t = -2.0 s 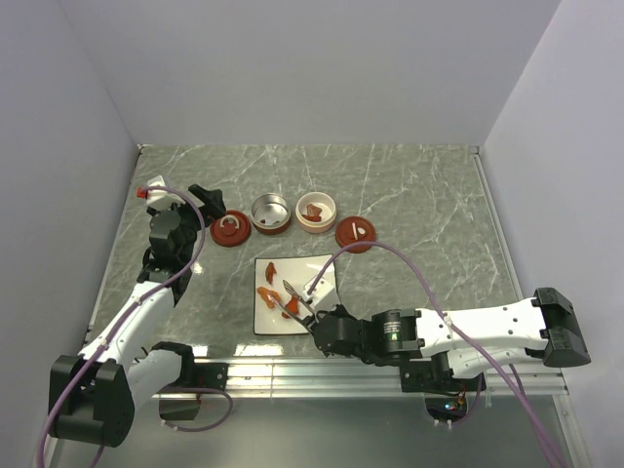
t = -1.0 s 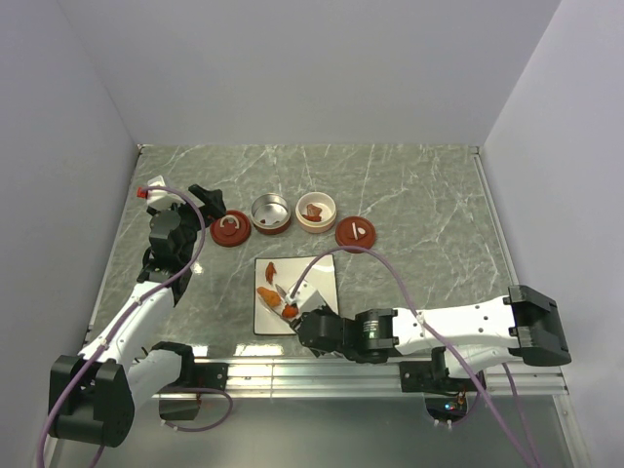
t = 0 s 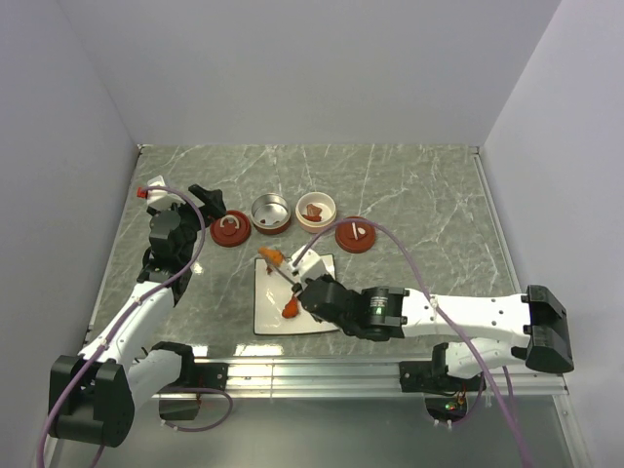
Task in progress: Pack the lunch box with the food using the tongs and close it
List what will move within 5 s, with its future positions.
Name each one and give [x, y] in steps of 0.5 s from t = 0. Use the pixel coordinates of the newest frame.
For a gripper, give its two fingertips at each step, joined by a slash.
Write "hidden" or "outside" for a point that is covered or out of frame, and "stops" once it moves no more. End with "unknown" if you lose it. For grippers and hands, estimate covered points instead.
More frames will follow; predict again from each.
metal tongs: [291, 282] [299, 242] [294, 232] [289, 230] [289, 227] [293, 230] [297, 261] [295, 275] [294, 285] [294, 288] [294, 291]
orange fried chicken wing: [272, 255] [282, 213] [283, 208] [276, 208] [274, 212] stops
robot's right gripper: [307, 295]/[315, 288] [309, 252]/[318, 246] [305, 243]/[313, 237] [300, 237]/[307, 231] [296, 233]/[308, 223] [301, 235]/[313, 225] [302, 270]/[315, 260] [300, 288]/[312, 278] [298, 297]/[310, 287] [300, 302]/[312, 293] [303, 304]/[313, 296]

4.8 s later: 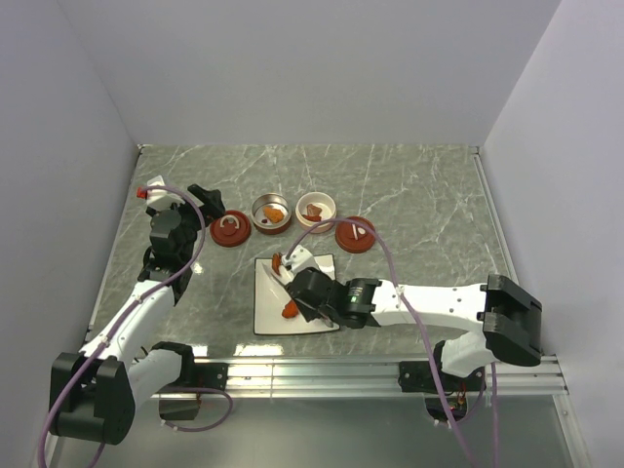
metal tongs: [294, 291] [294, 291] [296, 270] [298, 242] [292, 230] [290, 229] [290, 232] [296, 252] [307, 289] [315, 317] [316, 332]
small red shrimp: [276, 262] [273, 262] [274, 241] [275, 213] [269, 203] [265, 205] [265, 214] stops
robot's right gripper: [301, 304]/[313, 294] [306, 304]/[313, 298] [306, 291]/[313, 286] [308, 258]/[315, 252] [299, 243]/[305, 238] [295, 240]/[302, 234] [292, 241]/[304, 231] [301, 256]/[314, 246] [314, 307]/[327, 298] [325, 342]/[338, 333] [319, 348]/[332, 338]

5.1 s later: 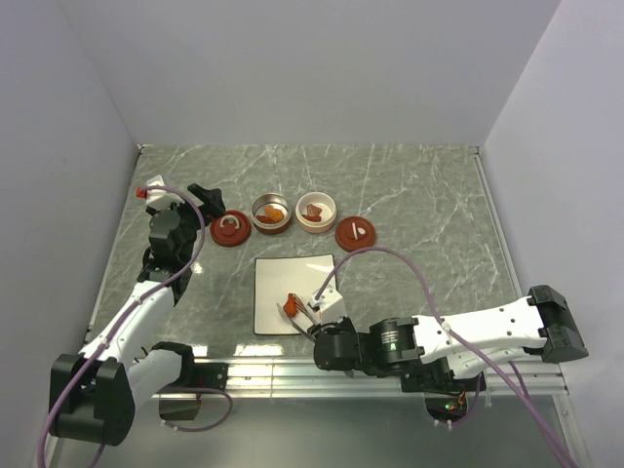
metal tongs: [316, 332] [315, 336] [318, 332] [320, 288] [325, 247] [328, 233] [328, 229] [328, 226] [331, 220] [335, 227] [328, 272]
red-orange chicken drumstick: [290, 306] [290, 306] [295, 298] [300, 255] [305, 216] [310, 207] stops
robot's right gripper: [318, 349]/[330, 339] [319, 354]/[331, 345] [323, 344]/[332, 337] [326, 300]/[335, 295] [325, 253]/[335, 249] [331, 243]/[339, 239] [329, 243]/[338, 238] [327, 242]/[341, 234] [332, 229]/[348, 222] [337, 238]/[350, 233] [329, 286]/[341, 280]

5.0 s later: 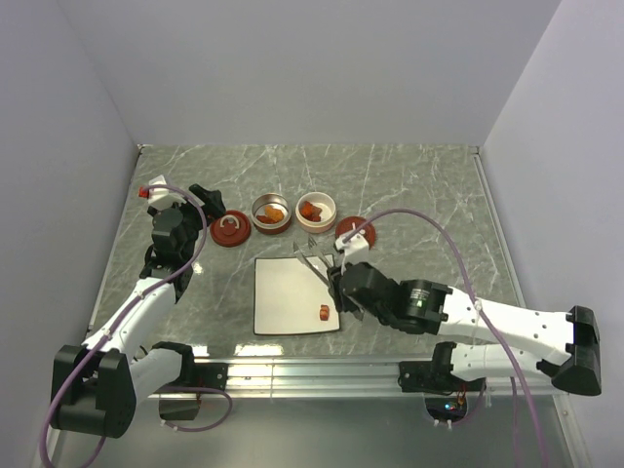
metal tongs: [328, 275] [342, 315] [346, 330] [344, 336] [344, 334] [338, 272] [333, 230] [331, 226] [330, 223] [329, 223] [332, 227]
small reddish meat cube: [324, 312] [324, 312] [324, 312] [325, 312] [325, 304] [321, 241] [318, 205] [319, 209] [320, 212] [320, 212] hidden
robot's right gripper: [330, 289]/[343, 283] [349, 337]/[362, 331] [351, 348]/[365, 342] [347, 352]/[360, 346] [348, 351]/[355, 347] [340, 282]/[347, 279] [332, 233]/[339, 231] [330, 232]/[344, 227] [330, 232]/[345, 226] [324, 233]/[338, 227] [334, 238]/[348, 233]

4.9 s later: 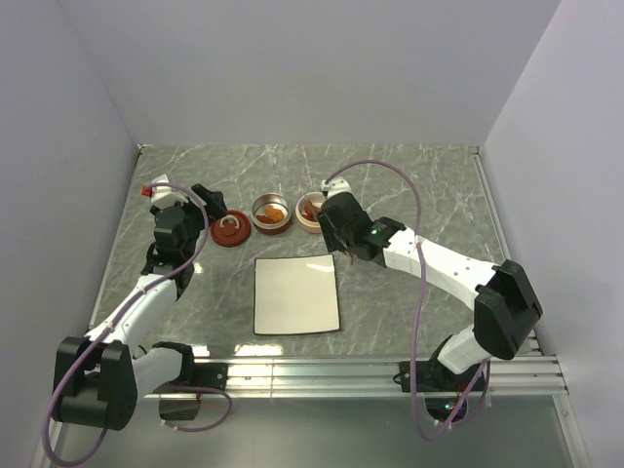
metal tongs: [330, 227] [338, 226] [353, 215] [367, 205] [392, 219] [398, 236] [398, 259] [397, 266] stops
robot's right gripper: [330, 238]/[344, 233] [341, 236]/[355, 232] [349, 224]/[365, 220] [361, 211]/[377, 210] [383, 230]/[398, 231] [392, 242]/[406, 244] [395, 268]/[410, 270] [388, 271]/[405, 273] [386, 273]/[407, 275] [389, 259]/[412, 262] [359, 209]/[382, 209]

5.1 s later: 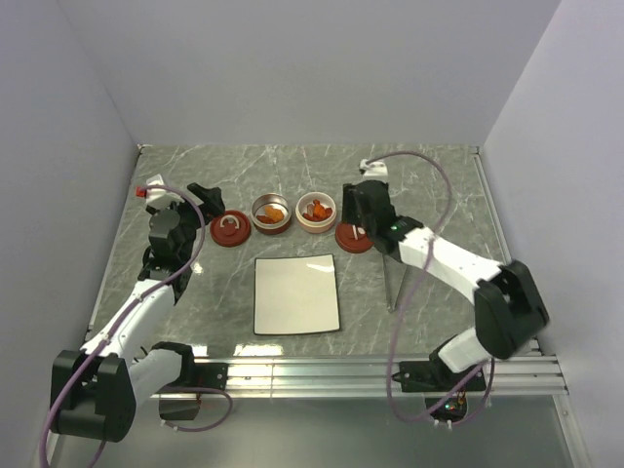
dark red round lid with white tab: [355, 234] [355, 234] [356, 234] [356, 227] [342, 199] [329, 197] [318, 202] [315, 208] stops
robot's right gripper: [347, 207]/[367, 206] [345, 223]/[360, 221] [356, 231]/[361, 230] [361, 224]/[361, 224] [351, 197]/[351, 197] [326, 182]/[326, 182] [320, 197]/[320, 197] [314, 203]/[314, 203] [316, 204]/[316, 204] stops

